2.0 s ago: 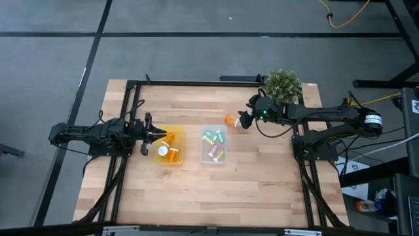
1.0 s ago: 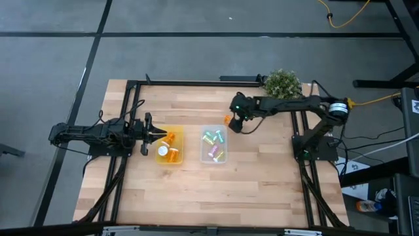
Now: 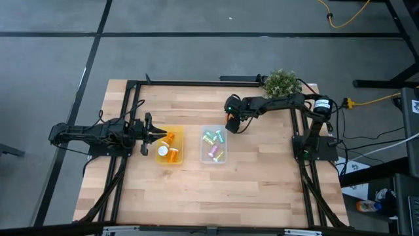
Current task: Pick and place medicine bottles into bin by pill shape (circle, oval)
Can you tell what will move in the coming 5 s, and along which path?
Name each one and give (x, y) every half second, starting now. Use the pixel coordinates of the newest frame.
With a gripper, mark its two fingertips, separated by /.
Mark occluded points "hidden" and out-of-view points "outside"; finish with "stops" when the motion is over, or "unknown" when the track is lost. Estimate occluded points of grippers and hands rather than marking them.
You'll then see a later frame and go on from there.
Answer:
orange pill bottle with white cap: (232, 119) (235, 111) (252, 127) (239, 135) (226, 144) (213, 153) (188, 154) (178, 150) (178, 151) (179, 157) (179, 156)
robot's right gripper: (232, 120)/(235, 115) (232, 116)/(235, 111) (246, 131)/(250, 127) (255, 141)/(259, 138) (241, 150)/(247, 148) (209, 156)/(214, 157) (181, 155)/(186, 157) (173, 151)/(178, 152) (175, 152)/(180, 153) (175, 157)/(180, 159) (173, 159)/(179, 161)

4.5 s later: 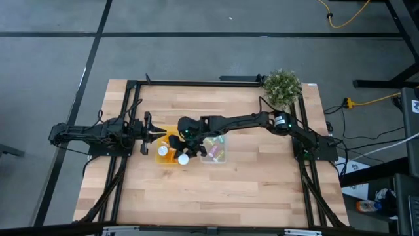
robot's right gripper: (175, 157)/(180, 159) (173, 159)/(179, 161) (172, 159)/(180, 162) (173, 158)/(181, 160) (172, 156)/(180, 158) (172, 158)/(181, 160) (174, 158)/(182, 159) (173, 160)/(184, 162) (170, 163)/(180, 164) (188, 157)/(196, 146) (189, 160)/(200, 151)

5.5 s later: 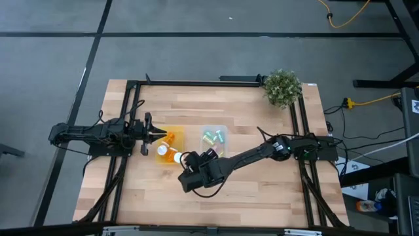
robot's left gripper: (167, 133)/(167, 135) (167, 133)/(167, 135) (167, 133)/(167, 135) (167, 133)/(167, 135) (167, 133)/(167, 135) (167, 133)/(167, 135) (166, 132)/(166, 135) (165, 147)/(165, 149) (170, 152)/(170, 154) (170, 153)/(170, 155) (175, 155)/(175, 157)
robot's right gripper: (188, 166)/(196, 158) (176, 159)/(182, 152) (177, 158)/(183, 152) (177, 158)/(182, 151) (175, 156)/(180, 149) (171, 158)/(175, 150) (186, 139)/(192, 131) (203, 135)/(209, 128) (202, 136)/(209, 128) (202, 137)/(208, 130) (202, 139)/(208, 132)

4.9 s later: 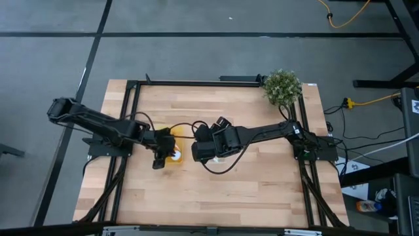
robot's left gripper: (174, 154)/(174, 156) (177, 157)/(177, 159) (177, 157)/(177, 159) (178, 155)/(178, 157) (178, 158)/(178, 160) (177, 157)/(177, 160) (171, 155)/(171, 157) (151, 150)/(151, 152) (155, 138)/(155, 140) (157, 136)/(157, 138) (148, 138)/(149, 140)
robot's right gripper: (202, 139)/(208, 132) (202, 140)/(208, 132) (202, 141)/(208, 133) (202, 142)/(207, 134) (202, 143)/(208, 135) (202, 145)/(207, 137) (202, 145)/(207, 137) (202, 145)/(207, 137) (201, 146)/(207, 137) (201, 146)/(207, 137) (213, 146)/(219, 138)

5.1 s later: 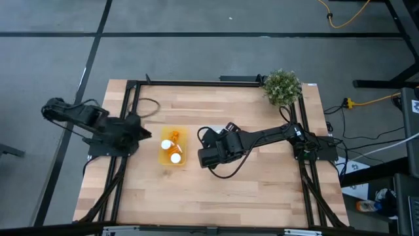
robot's left gripper: (151, 135)/(151, 137) (164, 136)/(164, 138) (167, 136)/(167, 138) stops
robot's right gripper: (214, 146)/(220, 138) (213, 147)/(219, 139) (209, 141)/(214, 133) (188, 138)/(191, 130) (189, 147)/(190, 137) (217, 156)/(216, 147) (250, 151)/(249, 143) (261, 143)/(260, 134) (266, 137)/(265, 127) stops

